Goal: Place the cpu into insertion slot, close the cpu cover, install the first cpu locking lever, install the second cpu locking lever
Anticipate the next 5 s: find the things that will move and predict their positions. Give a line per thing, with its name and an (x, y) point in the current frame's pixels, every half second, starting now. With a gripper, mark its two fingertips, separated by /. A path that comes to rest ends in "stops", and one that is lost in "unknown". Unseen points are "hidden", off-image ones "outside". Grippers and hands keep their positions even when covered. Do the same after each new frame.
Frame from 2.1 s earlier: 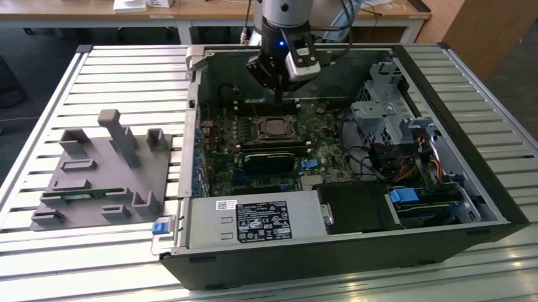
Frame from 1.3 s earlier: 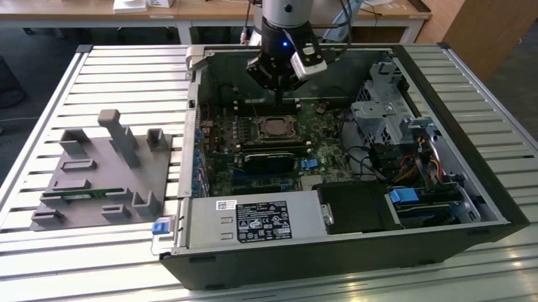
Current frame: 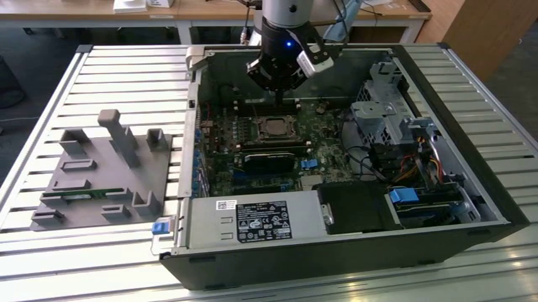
gripper: (277, 108)/(276, 109) (277, 108)/(276, 109) (276, 109)/(275, 109) (275, 109)/(274, 109) (274, 109)/(273, 109) (273, 109)/(272, 109) (273, 109)/(272, 109) (272, 109)/(271, 109) (270, 109)/(269, 109) (268, 109)/(267, 109) (265, 109)/(265, 109)

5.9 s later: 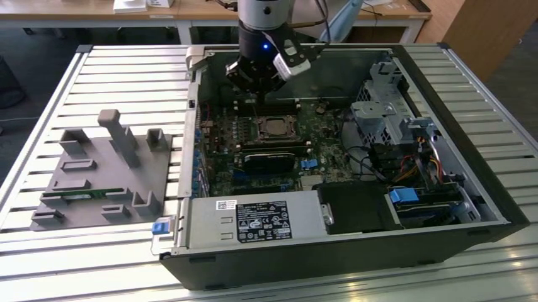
gripper: (259, 111)/(258, 111) (255, 111)/(254, 111) (252, 112)/(252, 112) (250, 112)/(249, 112) (248, 112)/(247, 112) (247, 111)/(246, 111) stops

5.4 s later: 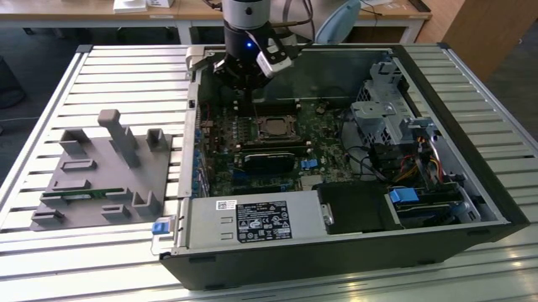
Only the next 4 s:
metal cpu locking lever: (255, 110) (255, 109) (255, 109) (256, 109) (256, 109) (258, 108) (264, 109) (271, 111) (271, 111)
gripper: (248, 107)/(247, 107) (248, 107)/(248, 107) (249, 107)/(248, 107) (250, 107)/(249, 107) (252, 107)/(251, 107) (254, 107)/(254, 107) (257, 106)/(256, 106) (260, 106)/(259, 106) (262, 105)/(261, 105)

